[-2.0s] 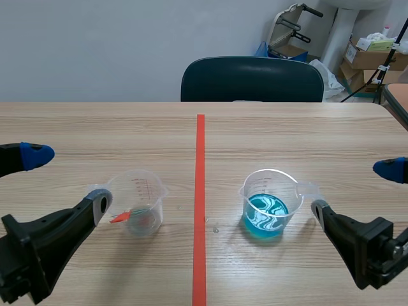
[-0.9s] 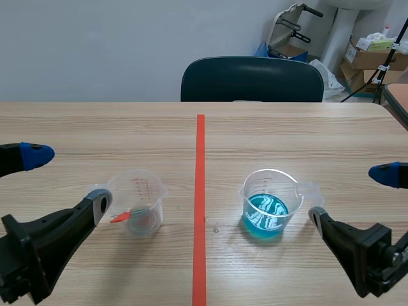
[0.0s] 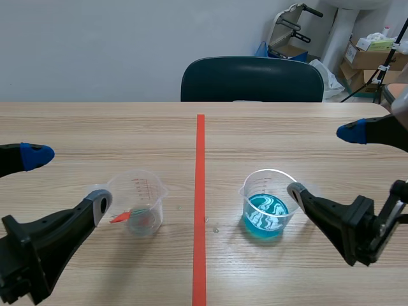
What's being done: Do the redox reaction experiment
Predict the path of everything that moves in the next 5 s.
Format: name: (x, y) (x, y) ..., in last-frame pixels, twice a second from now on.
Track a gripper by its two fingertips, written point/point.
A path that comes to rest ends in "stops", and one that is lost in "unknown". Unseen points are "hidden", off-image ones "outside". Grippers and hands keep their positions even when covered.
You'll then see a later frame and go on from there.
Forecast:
metal strip with red tab: (135, 213) (135, 213) (135, 213) (135, 213) (135, 213) (135, 211) (135, 202) (136, 187) (139, 166) (130, 158) (117, 136)
robot's left gripper: (50, 157)/(101, 193) (35, 155)/(87, 195) outside/(44, 257) outside/(2, 305) outside outside outside outside outside stops
robot's right gripper: (300, 184)/(347, 135) (255, 197)/(288, 131) (210, 226)/(230, 154) (153, 246)/(167, 166) (119, 233)/(132, 153) (110, 225)/(124, 146) (116, 193)/(119, 175) (123, 162)/(124, 160) (125, 119)/(126, 118) (107, 106)/(107, 105) (77, 67)/(79, 66)

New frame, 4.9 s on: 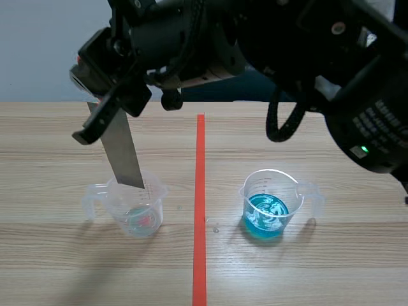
metal strip with red tab: (119, 138) (111, 128) (108, 127) (116, 129) stops
robot's right gripper: (84, 76)/(85, 75) (74, 56)/(76, 55) (74, 49)/(75, 48) (81, 57)/(82, 56) (82, 59)/(84, 58) (82, 59)/(84, 58) (82, 59)/(84, 58) (83, 59)/(84, 58) (83, 59)/(84, 58) (82, 59)/(84, 58) (77, 56)/(78, 55)

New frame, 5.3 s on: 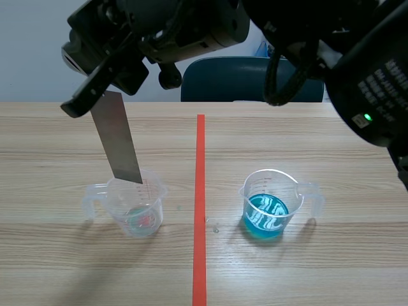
metal strip with red tab: (114, 129) (117, 124) (178, 98) (225, 111) (273, 124) (301, 131) stops
robot's right gripper: (77, 56)/(78, 55) (81, 50)/(82, 49) (157, 16)/(158, 15) outside (307, 45)/(308, 43) (301, 63)/(301, 62) stops

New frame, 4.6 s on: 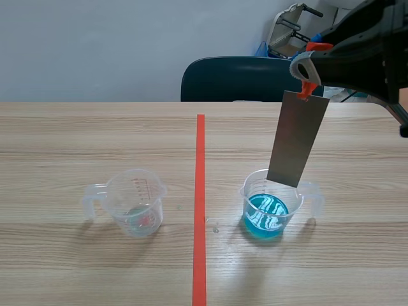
robot's left gripper: outside outside outside outside outside outside (60, 130)/(60, 130) (158, 134)/(158, 134) (196, 158)/(196, 158) (241, 139)/(241, 139) (251, 137)/(251, 137)

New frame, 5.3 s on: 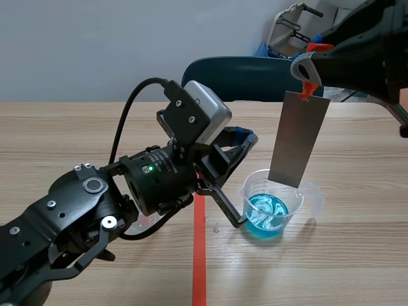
robot's left gripper: (251, 138)/(251, 138) (240, 147)/(240, 147) (212, 164)/(212, 164) (195, 193)/(195, 193) (184, 183)/(202, 212) (171, 164)/(215, 228) (172, 165)/(215, 229) stops

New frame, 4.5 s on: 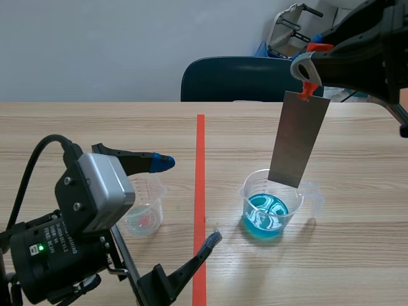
metal strip with red tab: (300, 131) (300, 131) (300, 131) (299, 130) (296, 128) (294, 127) (291, 137) (284, 153) (278, 168) (276, 182) (273, 183)
robot's right gripper: (302, 64)/(302, 63) (302, 64)/(302, 63) (302, 64)/(302, 63) (302, 64)/(302, 63) (302, 64)/(302, 63) (302, 64)/(302, 63) (297, 77)/(297, 76) (286, 100)/(287, 99) (270, 126)/(270, 125) (270, 146)/(270, 144) (273, 146)/(273, 144)

